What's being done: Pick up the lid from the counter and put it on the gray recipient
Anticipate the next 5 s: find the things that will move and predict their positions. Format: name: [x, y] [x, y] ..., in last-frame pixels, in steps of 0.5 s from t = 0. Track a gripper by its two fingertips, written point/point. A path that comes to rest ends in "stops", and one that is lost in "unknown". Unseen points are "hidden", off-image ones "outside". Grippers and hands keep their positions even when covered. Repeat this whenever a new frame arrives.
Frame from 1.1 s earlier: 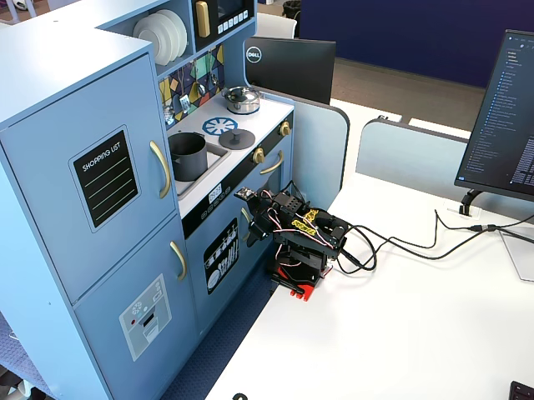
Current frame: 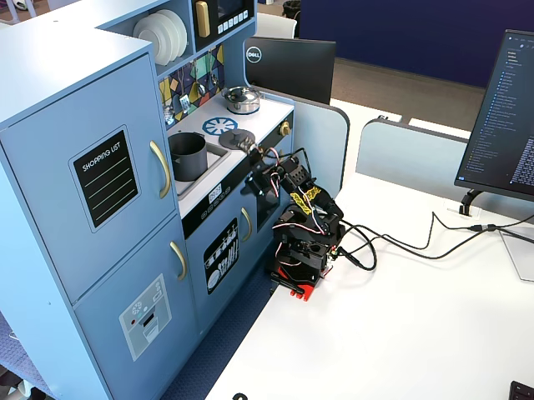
gray round lid: [237, 139] [237, 139] [237, 139] [237, 139] [238, 138] [238, 137] [238, 138] [229, 124] [199, 125] [185, 134] [186, 141]
black robot gripper: [241, 193]/[244, 193] [240, 146]/[249, 143] [231, 143]/[254, 138] [227, 138]/[249, 132] [229, 136]/[246, 132] [231, 134]/[242, 131] [233, 133]/[239, 131] [224, 122]/[229, 119] [194, 123]/[199, 118] [181, 132]/[185, 127] [179, 140]/[184, 136]

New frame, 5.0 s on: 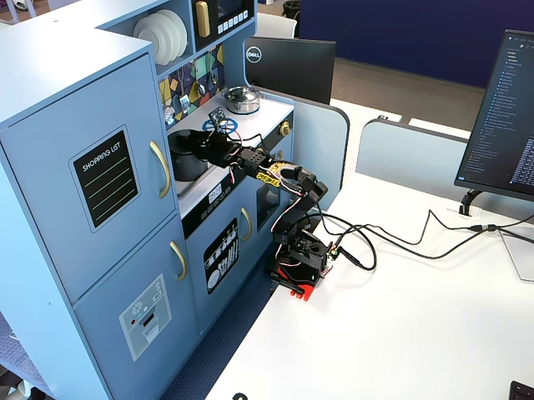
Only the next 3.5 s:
black robot gripper: [179, 140]/[184, 136] [179, 143]/[184, 138] [178, 143]/[185, 137] [176, 146]/[188, 135] [188, 152]/[202, 141] [225, 194]/[234, 185] [244, 243]/[247, 242] [248, 247]/[250, 246]

